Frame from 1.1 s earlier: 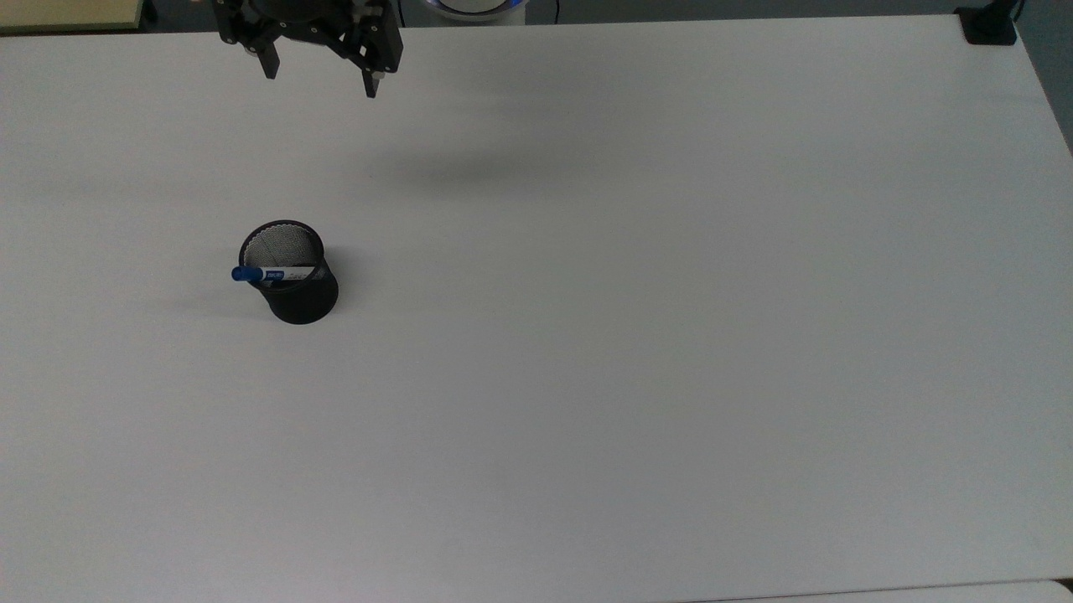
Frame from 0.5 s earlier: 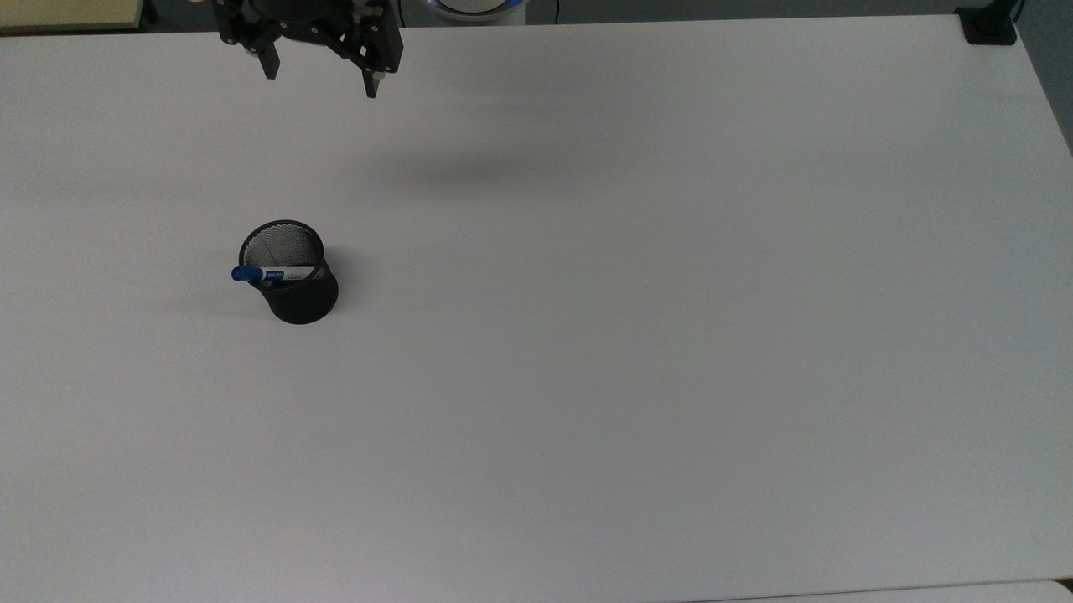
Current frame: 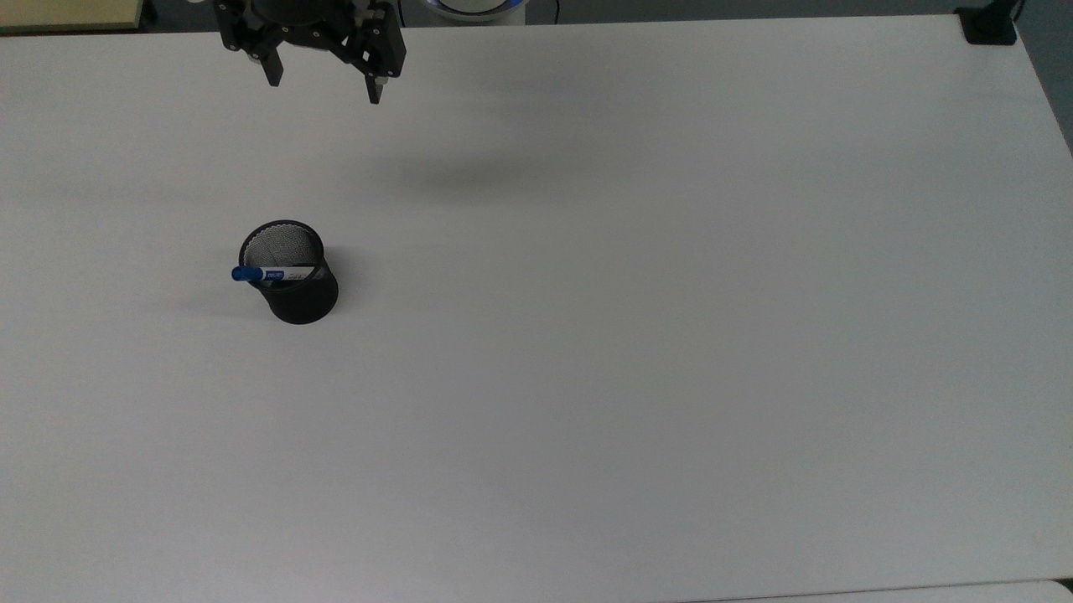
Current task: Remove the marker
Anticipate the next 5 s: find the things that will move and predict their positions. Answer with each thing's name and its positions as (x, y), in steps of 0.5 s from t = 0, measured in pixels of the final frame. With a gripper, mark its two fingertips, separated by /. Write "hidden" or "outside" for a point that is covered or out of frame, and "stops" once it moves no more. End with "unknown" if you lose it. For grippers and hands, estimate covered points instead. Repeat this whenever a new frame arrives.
blue and white marker: (278, 273) (278, 273) (278, 273) (278, 273) (278, 273) (271, 269) (256, 252) (307, 210) (478, 197) (517, 226) (508, 236)
gripper: (281, 85)/(371, 99) (217, 135)/(304, 153) (184, 225)/(264, 247) (209, 267)/(266, 282) (227, 278)/(259, 286) (239, 281)/(254, 285) (212, 255)/(227, 259) (274, 206)/(292, 208) (492, 226)/(507, 226) (516, 255)/(531, 254) (503, 259)/(552, 254)

